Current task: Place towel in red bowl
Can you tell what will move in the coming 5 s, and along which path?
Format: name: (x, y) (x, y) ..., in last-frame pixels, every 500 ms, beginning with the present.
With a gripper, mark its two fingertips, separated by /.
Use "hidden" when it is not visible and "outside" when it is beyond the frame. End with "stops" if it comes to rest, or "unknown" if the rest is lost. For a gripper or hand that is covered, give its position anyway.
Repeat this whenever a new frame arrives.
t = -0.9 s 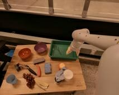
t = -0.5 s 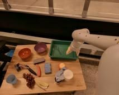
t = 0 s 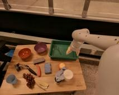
light blue-grey towel: (60, 75) (60, 75) (60, 75) (60, 75) (60, 75) (60, 75) (60, 75) (60, 75) (60, 75) (60, 75) (60, 72)
robot's right gripper: (68, 54)/(78, 55) (68, 54)/(78, 55) (68, 54)/(78, 55) (68, 53)/(78, 55) (64, 58)/(75, 58) (62, 63)/(73, 62) (61, 63)/(72, 63) (61, 65)/(71, 65) (59, 68)/(69, 68) (62, 69)/(66, 69) (63, 66)/(64, 66)

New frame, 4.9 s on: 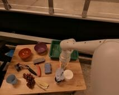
light blue-grey towel: (60, 74) (61, 65) (56, 55) (53, 51) (50, 50) (43, 49) (33, 49) (29, 49) (26, 50) (21, 52) (22, 53)
robot's right gripper: (63, 67)/(64, 67) (64, 60)/(65, 60) (60, 50)/(61, 50) (56, 45)/(56, 45) (55, 45)/(56, 45) (45, 43)/(46, 43) (34, 44)/(34, 44) (31, 44)/(32, 44) (28, 44)/(28, 44) (21, 46)/(25, 45) (17, 46)/(28, 45)

